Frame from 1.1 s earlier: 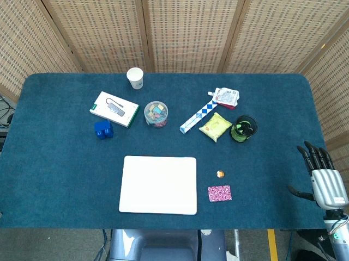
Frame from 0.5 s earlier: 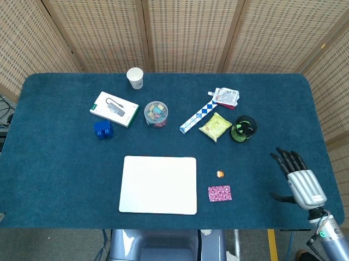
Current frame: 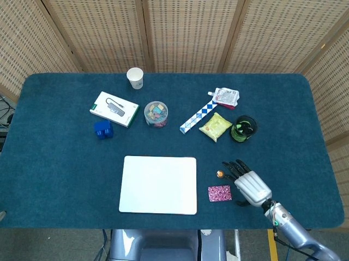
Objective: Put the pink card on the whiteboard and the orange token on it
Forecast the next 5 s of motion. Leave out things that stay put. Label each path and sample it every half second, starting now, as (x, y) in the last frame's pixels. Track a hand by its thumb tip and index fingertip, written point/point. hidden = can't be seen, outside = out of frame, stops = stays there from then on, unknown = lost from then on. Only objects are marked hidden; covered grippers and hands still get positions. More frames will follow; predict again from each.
pink patterned card: (220, 194) (220, 194) (220, 194) (214, 193) (205, 192) (181, 186) (164, 181) stops
right robot hand: (236, 202)/(224, 175) (228, 204)/(216, 179) (226, 203)/(215, 182) (220, 202)/(210, 182) (211, 201)/(201, 180) (187, 195)/(179, 176) (173, 187)/(162, 165) (187, 179)/(172, 149) (216, 175)/(204, 154) (220, 181)/(211, 164) (222, 179)/(216, 167)

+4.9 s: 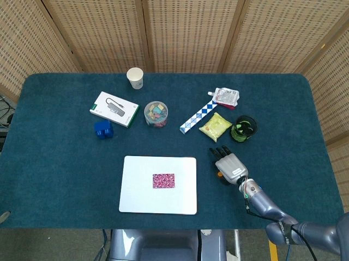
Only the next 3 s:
round orange token: (220, 174) (220, 174) (219, 174) (188, 172) hidden hidden hidden
right robot hand: (222, 179)/(215, 166) (222, 178)/(216, 169) (221, 178)/(216, 169) (190, 176)/(182, 165) (164, 185)/(153, 175) (163, 184)/(152, 171) (164, 183)/(147, 163)

